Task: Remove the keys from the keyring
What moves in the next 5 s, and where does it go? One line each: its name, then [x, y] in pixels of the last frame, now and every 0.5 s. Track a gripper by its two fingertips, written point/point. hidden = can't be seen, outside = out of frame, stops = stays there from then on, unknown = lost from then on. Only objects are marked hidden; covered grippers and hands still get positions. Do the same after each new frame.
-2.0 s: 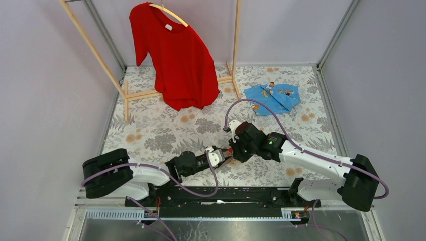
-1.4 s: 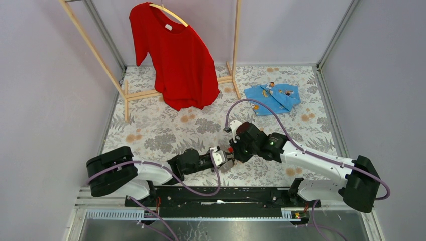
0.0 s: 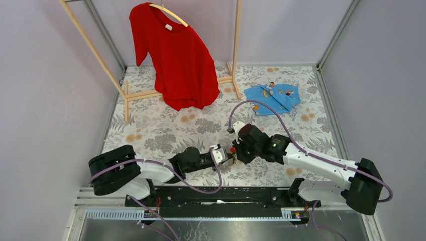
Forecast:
large metal keyring plate: [228, 162] [226, 158] [223, 157] [219, 153] [221, 149] [223, 148] [226, 148] [227, 150] [225, 152] [223, 154] [223, 156]
key with red tag: [232, 150] [232, 150] [230, 149] [224, 145] hidden hidden hidden hidden [218, 143] stops
robot's left gripper: [234, 155]/[234, 155] [230, 154]/[230, 154] [228, 150]/[228, 150] [221, 145]/[221, 145] [219, 140]/[219, 140] [221, 139]/[221, 139] [219, 138]/[221, 140] [208, 134]/[219, 137] [200, 150]/[209, 146] [207, 148]/[212, 144] [202, 146]/[209, 140]
robot's right gripper: [238, 157]/[238, 157] [237, 158]/[237, 158] [239, 157]/[239, 156] [252, 142]/[252, 142] [259, 138]/[259, 138] [262, 139]/[263, 140] [259, 134]/[271, 137] [237, 140]/[252, 139] [230, 144]/[240, 143] [225, 145]/[232, 146] [224, 145]/[231, 147]

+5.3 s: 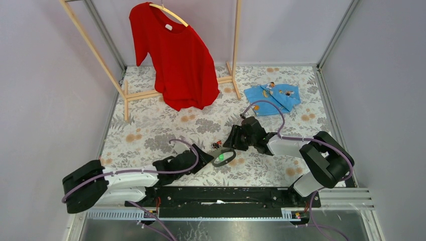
large metal keyring plate: [222, 157] [222, 157] [222, 156] [222, 151] [223, 153] [221, 157] [218, 159] [216, 161] [214, 149] [224, 131] [226, 119]
key with red tag: [217, 144] [217, 144] [217, 144] [219, 143] hidden hidden hidden hidden hidden [232, 118] [235, 121]
robot's left gripper: [206, 162]/[212, 156] [208, 159]/[211, 153] [209, 156]/[210, 152] [211, 149]/[211, 149] [214, 138]/[214, 138] [213, 151]/[213, 151] [215, 149]/[215, 149] [218, 144]/[218, 144] [204, 126]/[211, 126] [187, 121]/[199, 118] [198, 129]/[210, 129]
robot's right gripper: [224, 145]/[230, 147] [223, 145]/[230, 147] [222, 146]/[228, 148] [222, 146]/[231, 147] [224, 137]/[237, 132] [226, 156]/[234, 148] [223, 165]/[228, 161] [221, 163]/[221, 163] [219, 154]/[219, 154] [228, 132]/[228, 132] [229, 111]/[240, 118]

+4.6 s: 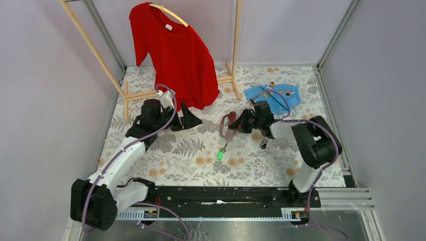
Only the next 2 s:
large metal keyring plate: [227, 127] [226, 116] stops
robot's left gripper: [190, 123]/[202, 121] [196, 129]/[209, 128] [189, 126]/[204, 125] stops
robot's right gripper: [230, 127]/[230, 127] [232, 110]/[244, 116] [243, 117]/[256, 121] [248, 121]/[263, 123] [248, 122]/[263, 123]

